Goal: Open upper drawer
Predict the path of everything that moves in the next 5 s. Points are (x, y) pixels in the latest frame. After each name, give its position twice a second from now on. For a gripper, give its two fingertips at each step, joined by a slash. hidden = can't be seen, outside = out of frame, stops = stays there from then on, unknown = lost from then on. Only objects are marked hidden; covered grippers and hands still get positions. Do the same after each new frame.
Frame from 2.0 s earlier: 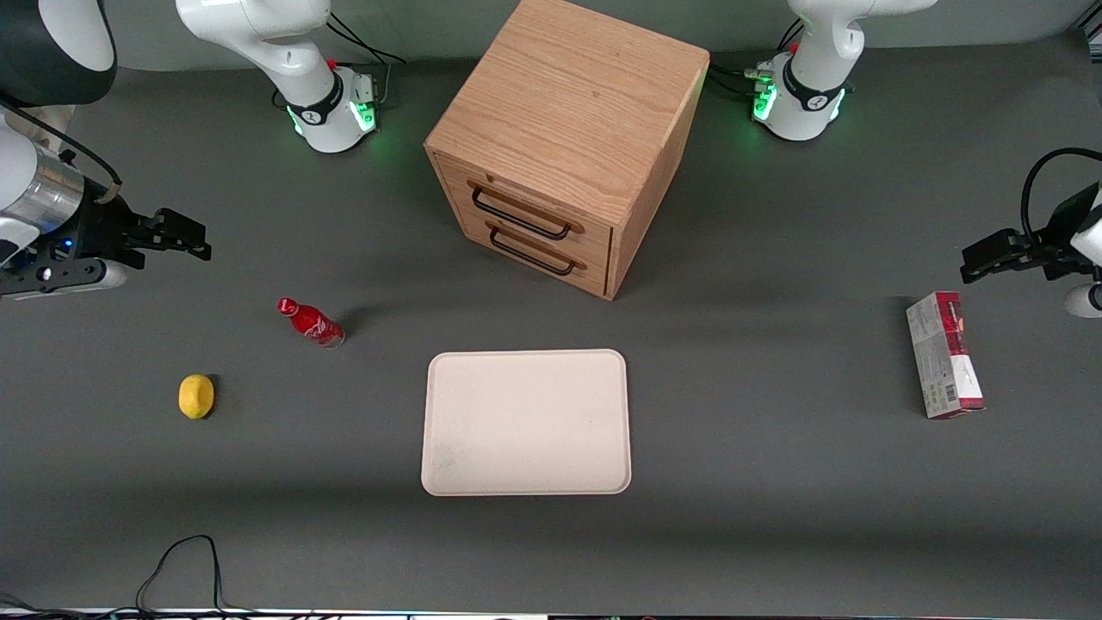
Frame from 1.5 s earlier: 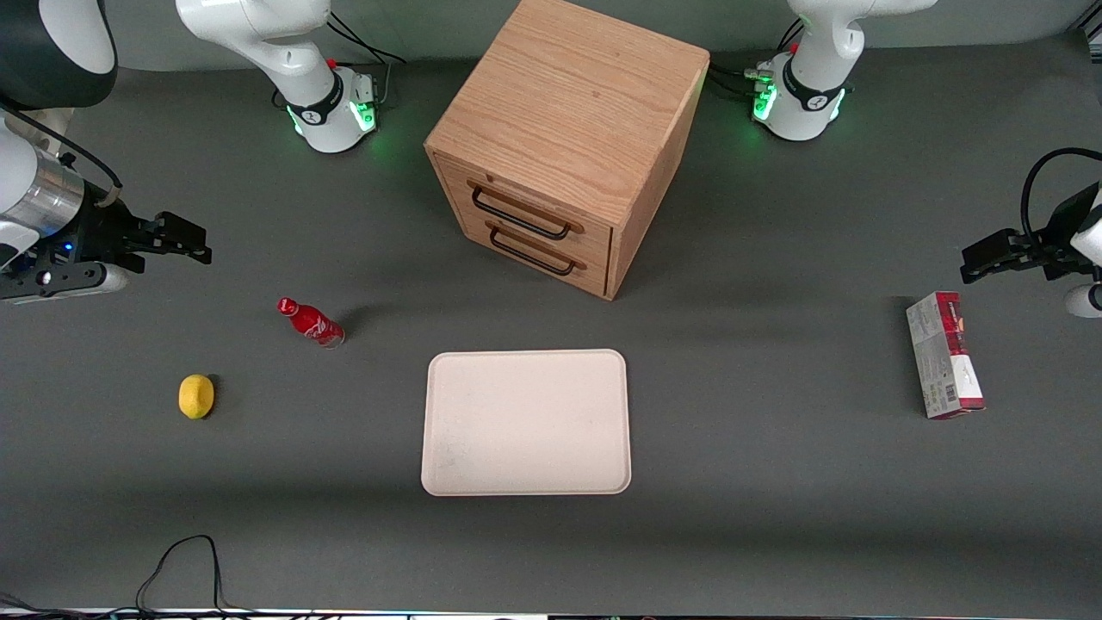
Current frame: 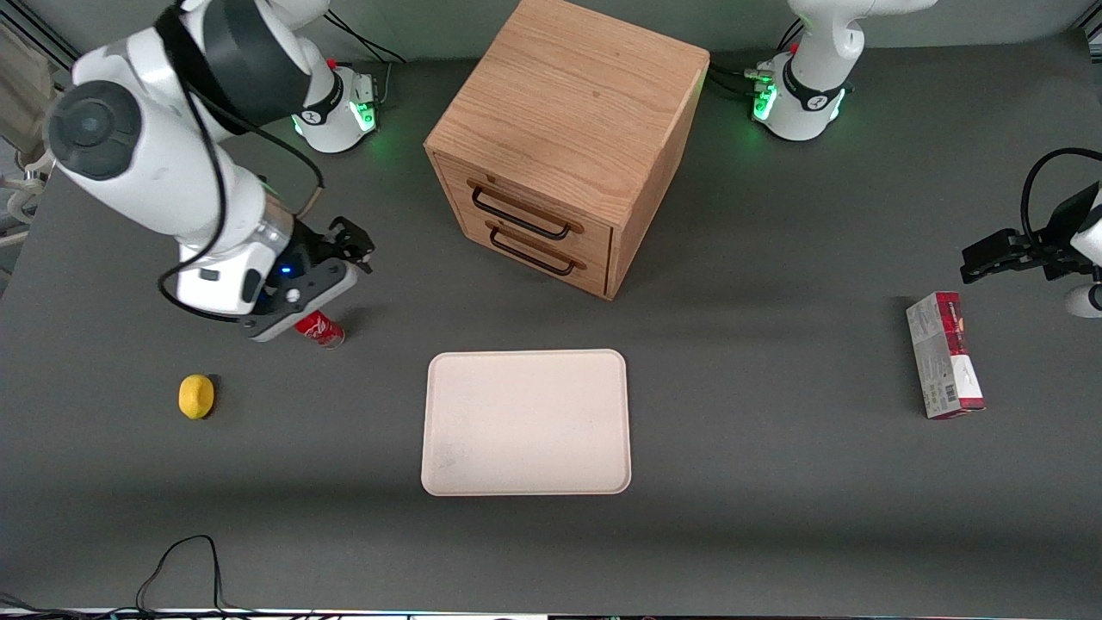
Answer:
gripper: (309, 306)/(364, 270) (378, 306)/(417, 267) (414, 295)/(451, 246) (447, 287)/(479, 237) (472, 281)/(501, 231) (484, 276)/(511, 228) (491, 269)/(516, 221) (494, 265)/(519, 217) (503, 259)/(527, 212) (501, 261)/(525, 214) (501, 267)/(526, 221)

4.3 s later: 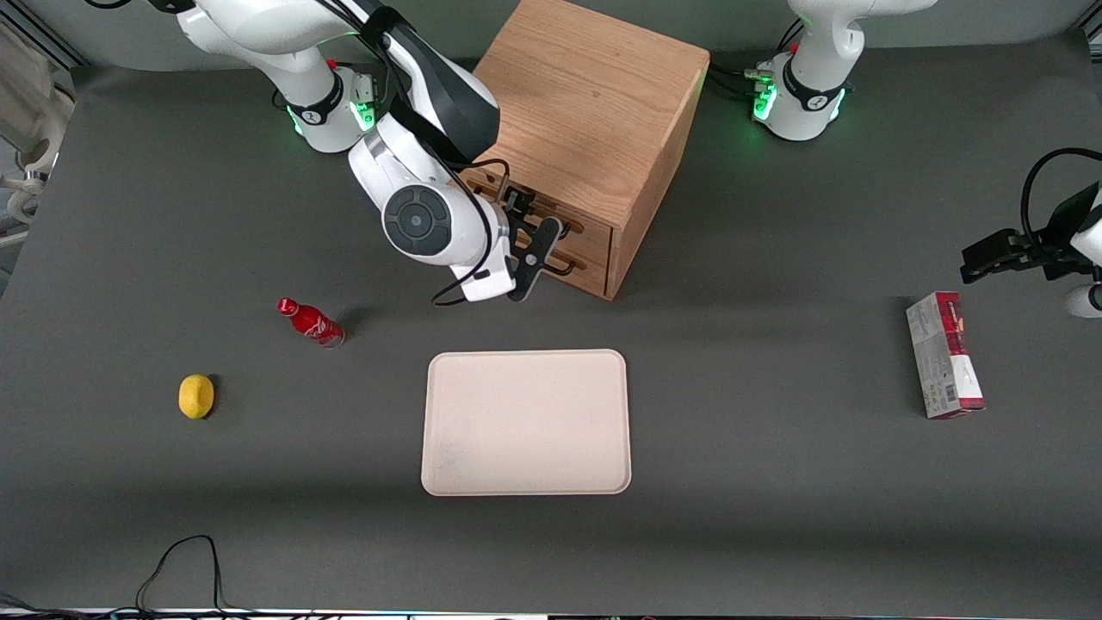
wooden upper drawer with black handle: (561, 152) (561, 152) (561, 152) (553, 164) (547, 173) (543, 181) (537, 190) (533, 196) (530, 201) (525, 209) (519, 219)
gripper: (502, 260)/(527, 213) (501, 265)/(526, 218) (501, 269)/(525, 223) (488, 285)/(513, 239) (479, 295)/(505, 248) (479, 300)/(506, 254) (467, 312)/(495, 266) (470, 318)/(498, 272) (469, 325)/(498, 279) (459, 337)/(489, 291) (449, 347)/(479, 302)

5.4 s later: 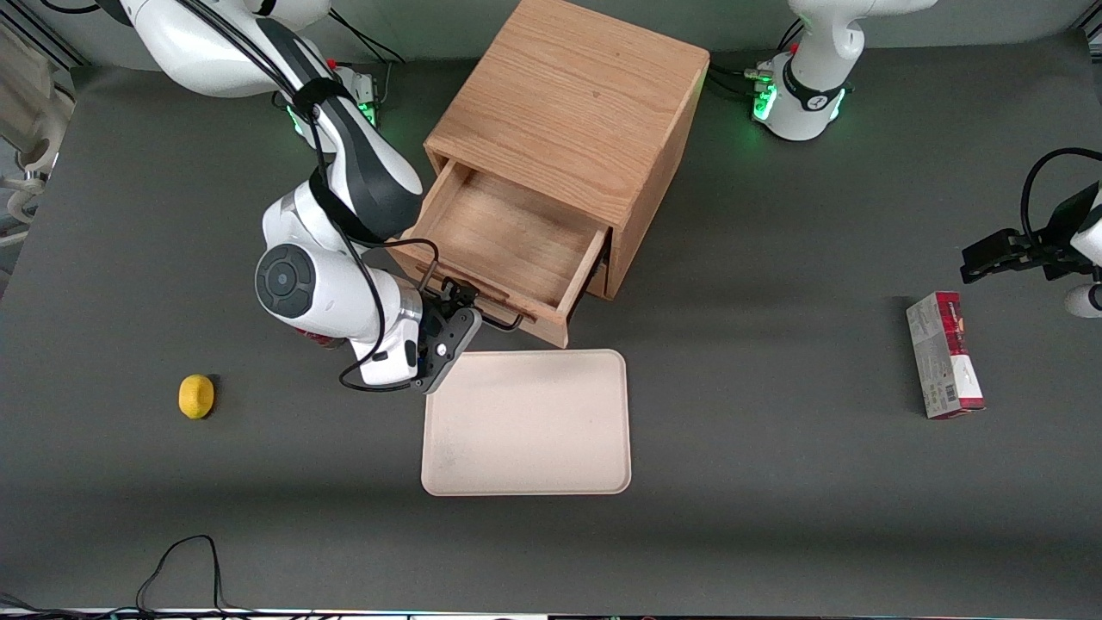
wooden upper drawer with black handle: (515, 226) (509, 236) (503, 246) (500, 251) (496, 258) (491, 264) (489, 270) stops
gripper: (446, 357)/(477, 312) (438, 369)/(470, 324) (429, 383)/(463, 338) (425, 389)/(459, 345) (420, 397)/(455, 353) (416, 404)/(451, 360) (414, 410)/(450, 366) (409, 417)/(446, 373) (404, 419)/(441, 375) (389, 428)/(427, 381) (375, 416)/(413, 367)

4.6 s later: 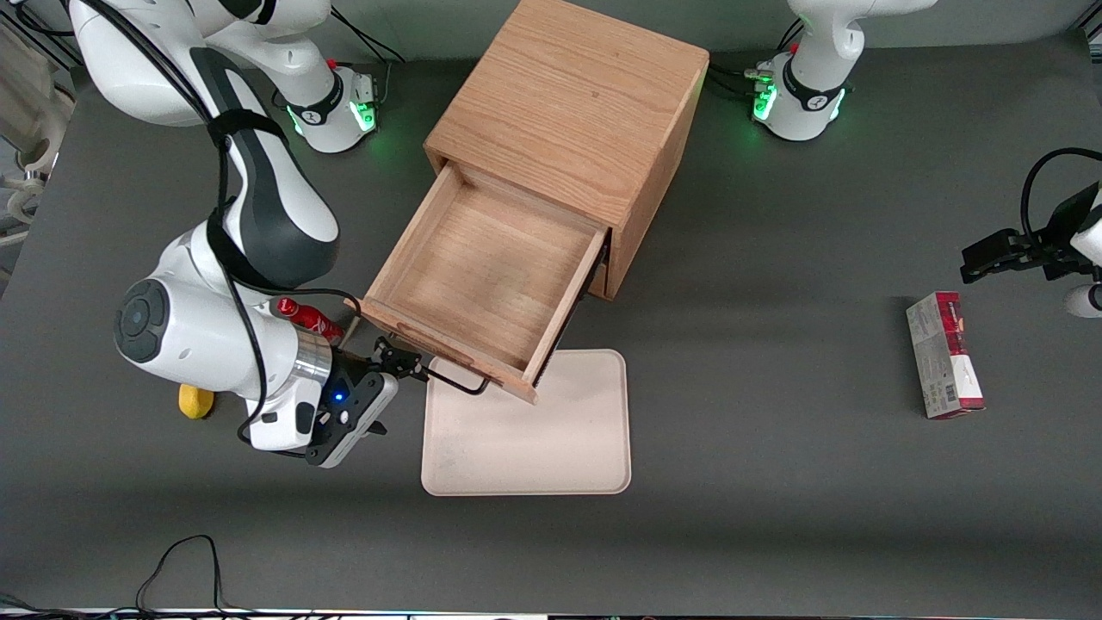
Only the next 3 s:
gripper: (385, 427)/(424, 379) (367, 412)/(405, 364) (275, 355)/(322, 311) (192, 276)/(246, 252) (169, 272)/(227, 259) (149, 272)/(206, 264) (122, 267)/(186, 257)

